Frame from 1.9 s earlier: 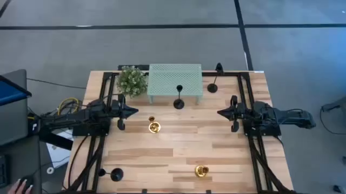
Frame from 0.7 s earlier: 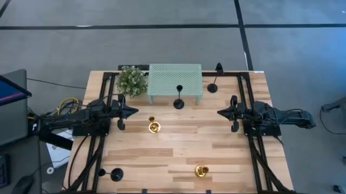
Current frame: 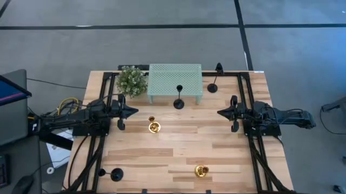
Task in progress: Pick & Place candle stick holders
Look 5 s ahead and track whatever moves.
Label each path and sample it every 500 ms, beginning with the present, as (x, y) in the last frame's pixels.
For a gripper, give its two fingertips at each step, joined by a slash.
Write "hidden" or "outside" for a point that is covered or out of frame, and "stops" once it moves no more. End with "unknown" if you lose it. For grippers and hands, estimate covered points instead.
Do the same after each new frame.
robot's left gripper: (139, 111)/(139, 111) (139, 111)/(139, 111) (139, 111)/(139, 111) (139, 111)/(139, 111) (139, 111)/(139, 111) (139, 111)/(139, 111) (139, 111)/(139, 111) (139, 111)/(139, 111) (138, 111)/(138, 111) (138, 109)/(138, 109) (145, 102)/(145, 102)
robot's right gripper: (217, 112)/(217, 112) (217, 112)/(217, 112) (217, 112)/(217, 112) (217, 112)/(217, 112) (217, 112)/(217, 112) (217, 112)/(217, 112) (217, 112)/(217, 112) (217, 111)/(217, 111) (219, 108)/(219, 108) (220, 105)/(220, 105) (221, 96)/(221, 96)

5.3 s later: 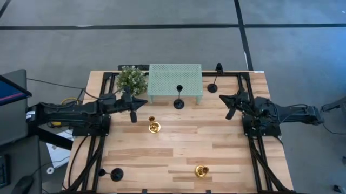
robot's right gripper: (219, 95)/(219, 95) (220, 93)/(220, 93) (218, 90)/(218, 90) (214, 89)/(215, 88) (214, 82)/(220, 80) (213, 79)/(220, 77) (212, 76)/(220, 75) (206, 73)/(213, 71) (211, 72)/(219, 71) (215, 71)/(218, 71) (218, 69)/(218, 69)

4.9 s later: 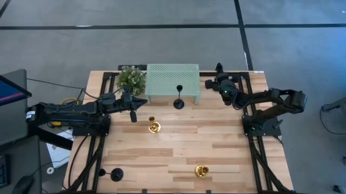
tall black candlestick holder: (217, 79) (219, 71) (208, 58) (188, 57) (177, 60) (172, 60) stops
robot's right gripper: (217, 70)/(217, 70) (219, 61)/(219, 61) (205, 50)/(205, 50) (185, 48)/(185, 48) (174, 51)/(174, 51) (168, 52)/(168, 52) (170, 50)/(170, 50) (171, 51)/(171, 51) stops

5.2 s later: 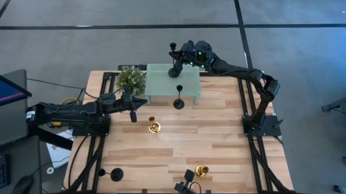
robot's right gripper: (170, 53)/(170, 53) (169, 53)/(170, 52) (169, 54)/(170, 52) (167, 56)/(171, 50) (169, 53)/(173, 48) (167, 56)/(171, 50) (165, 59)/(169, 53) (167, 64)/(171, 57) (168, 61)/(169, 60) (169, 57)/(169, 57) (172, 53)/(172, 53)

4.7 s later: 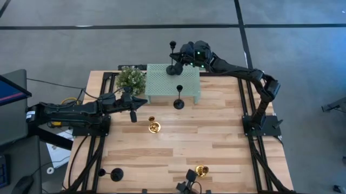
robot's right gripper: (170, 55)/(171, 54) (172, 54)/(172, 54) (171, 55)/(172, 54) (170, 57)/(173, 53) (179, 60)/(182, 54) (195, 67)/(196, 67) (203, 77)/(203, 77) (207, 90)/(207, 90) (206, 97)/(206, 97) (202, 100)/(202, 100) (194, 102)/(195, 97)

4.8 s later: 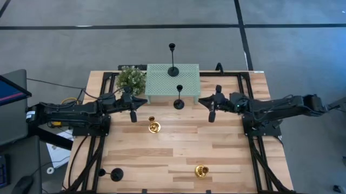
robot's right gripper: (197, 101)/(198, 99) (187, 99)/(190, 90) (178, 97)/(182, 89) (177, 93)/(180, 88) (178, 92)/(178, 91) (178, 91)/(178, 91) (177, 97)/(177, 97) (177, 99)/(178, 96) (176, 97)/(177, 92) (173, 97)/(175, 93) (174, 96)/(174, 94)

